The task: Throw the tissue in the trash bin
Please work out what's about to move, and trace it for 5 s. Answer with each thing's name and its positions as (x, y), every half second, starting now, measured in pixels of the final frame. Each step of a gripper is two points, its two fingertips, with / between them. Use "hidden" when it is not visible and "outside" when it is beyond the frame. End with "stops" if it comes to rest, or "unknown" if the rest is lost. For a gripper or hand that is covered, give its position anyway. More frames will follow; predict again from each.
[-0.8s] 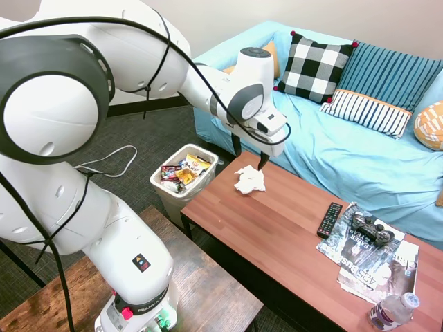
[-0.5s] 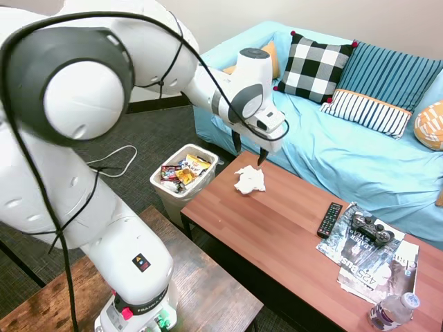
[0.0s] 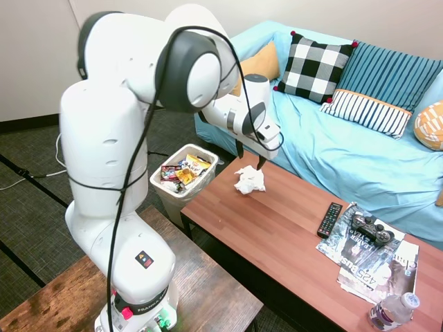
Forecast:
crumpled white tissue: (250, 180) (250, 180) (250, 180) (250, 182) (251, 184) (235, 172) (205, 161) (185, 167) (184, 170) (183, 172) (181, 173)
robot gripper: (241, 158)/(258, 169) (242, 169)/(258, 181) (244, 175)/(258, 186) (245, 176)/(256, 185) (247, 177)/(254, 183) (232, 166)/(236, 169) (200, 155)/(204, 156) (179, 163)/(184, 163) (177, 166)/(185, 166) (177, 163)/(189, 164) (176, 160)/(191, 162)

